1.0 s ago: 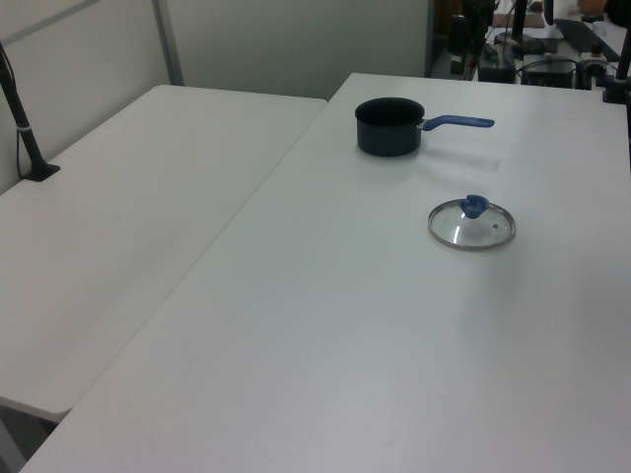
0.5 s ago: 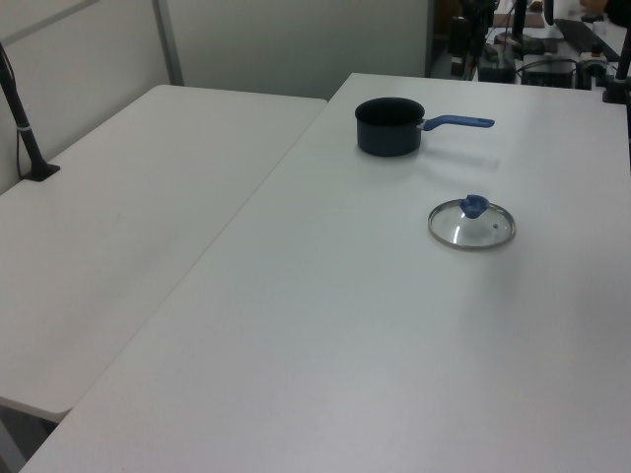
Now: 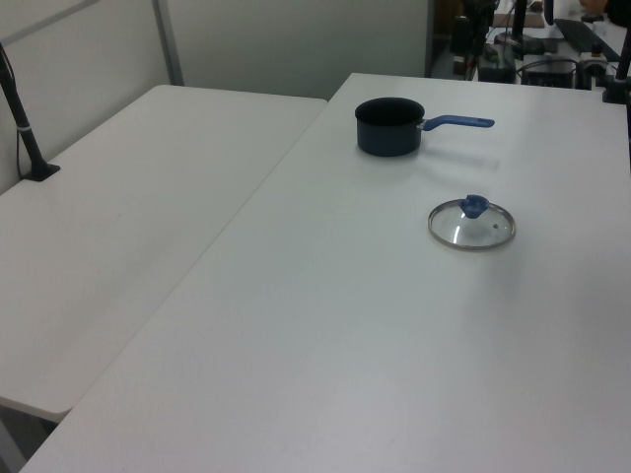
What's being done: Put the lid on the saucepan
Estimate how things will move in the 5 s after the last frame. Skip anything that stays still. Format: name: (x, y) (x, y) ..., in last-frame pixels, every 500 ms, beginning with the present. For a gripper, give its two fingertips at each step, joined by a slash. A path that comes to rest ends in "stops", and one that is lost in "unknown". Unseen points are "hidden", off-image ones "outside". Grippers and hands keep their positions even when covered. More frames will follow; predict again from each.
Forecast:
glass lid with blue knob: (471, 223) (471, 223) (471, 223) (471, 223) (471, 223) (471, 222) (468, 209) (457, 158) (445, 110) (424, 91) (408, 83)
gripper: (477, 55)/(460, 74) (512, 59)/(503, 77) (532, 118)/(511, 136) (500, 172)/(470, 188) (492, 195)/(462, 212) (489, 204)/(461, 221) (479, 207)/(463, 216) (466, 161)/(449, 168) (459, 100)/(440, 104) (434, 90)/(416, 92) (417, 84)/(399, 82)

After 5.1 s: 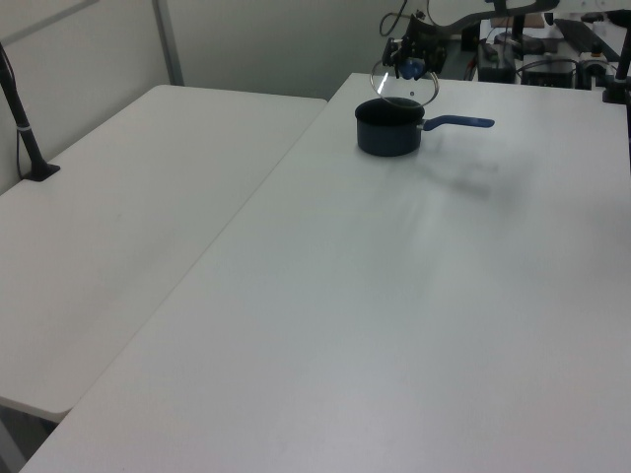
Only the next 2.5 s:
glass lid with blue knob: (404, 82) (395, 99) (390, 105) stops
gripper: (415, 84)/(397, 81) (405, 99)/(388, 96) (401, 106)/(383, 101) (408, 114)/(375, 107) (422, 103)/(387, 97) (470, 51)/(431, 54)

